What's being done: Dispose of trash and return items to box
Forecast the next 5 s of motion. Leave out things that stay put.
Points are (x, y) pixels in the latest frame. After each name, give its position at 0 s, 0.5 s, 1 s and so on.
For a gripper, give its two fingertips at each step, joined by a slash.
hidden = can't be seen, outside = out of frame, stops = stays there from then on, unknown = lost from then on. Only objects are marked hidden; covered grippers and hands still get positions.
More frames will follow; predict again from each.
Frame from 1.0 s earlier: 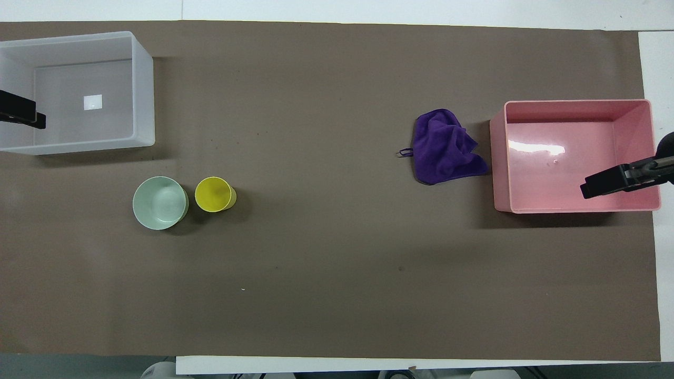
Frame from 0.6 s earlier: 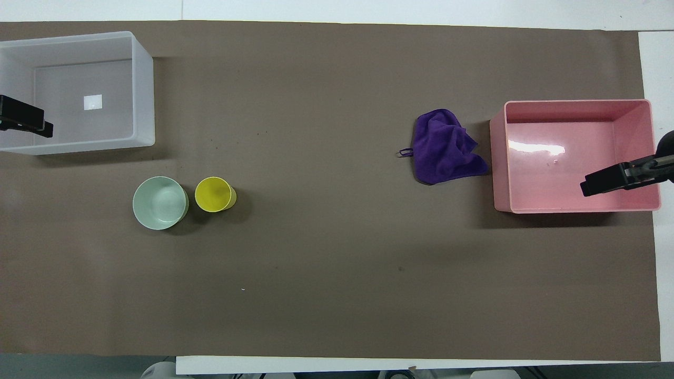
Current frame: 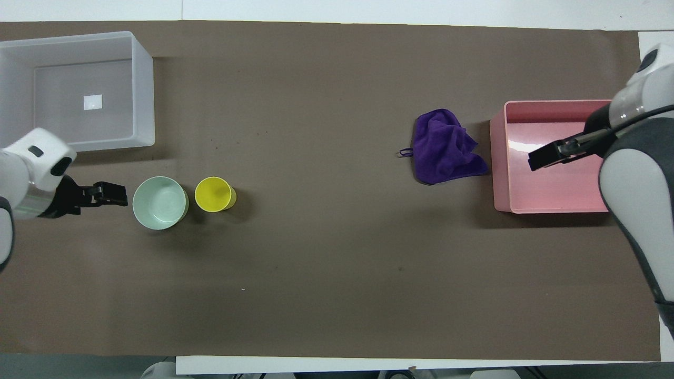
mint green bowl: (160, 203) (163, 202) (165, 195) (101, 158) (81, 110) (98, 95) stops
purple cloth: (447, 148) (447, 148) (447, 148) (447, 148) (447, 148) (446, 148) (445, 148) (482, 151) (546, 158) (578, 167) (564, 172)
robot's left gripper: (122, 199)/(78, 208) (166, 208)/(140, 218) (148, 201)/(146, 202) (58, 166)/(56, 167) (60, 123)/(58, 123) (78, 109)/(78, 109) (83, 105)/(80, 107) (59, 82)/(26, 100) (139, 152)/(94, 160) (205, 195)/(167, 203) (204, 201)/(193, 204)
robot's right gripper: (580, 152)/(532, 164) (527, 135)/(486, 147) (494, 129)/(452, 141) (484, 135)/(445, 144) (469, 132)/(433, 140) (449, 141)/(437, 144) (449, 140)/(446, 141) (483, 142)/(480, 143) (574, 149)/(571, 149) (601, 161)/(598, 161) (585, 168)/(582, 168)

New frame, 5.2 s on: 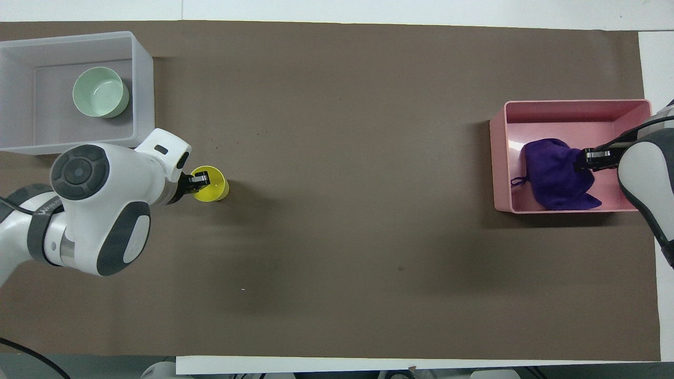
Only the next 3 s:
yellow cup: (209, 184) (152, 120) (79, 90) (87, 87) (96, 95) stops
robot's left gripper: (194, 188)/(193, 188) (130, 126)/(129, 126) (49, 98)/(48, 99) (71, 97)/(71, 98) (86, 103)/(74, 111) (74, 83)/(37, 103) (50, 103)/outside
robot's right gripper: (590, 168)/(575, 168) (614, 161)/(571, 163) (616, 151)/(568, 158) (648, 162)/(595, 172) (645, 165)/(590, 174) (628, 162)/(573, 171) (626, 163)/(572, 171)

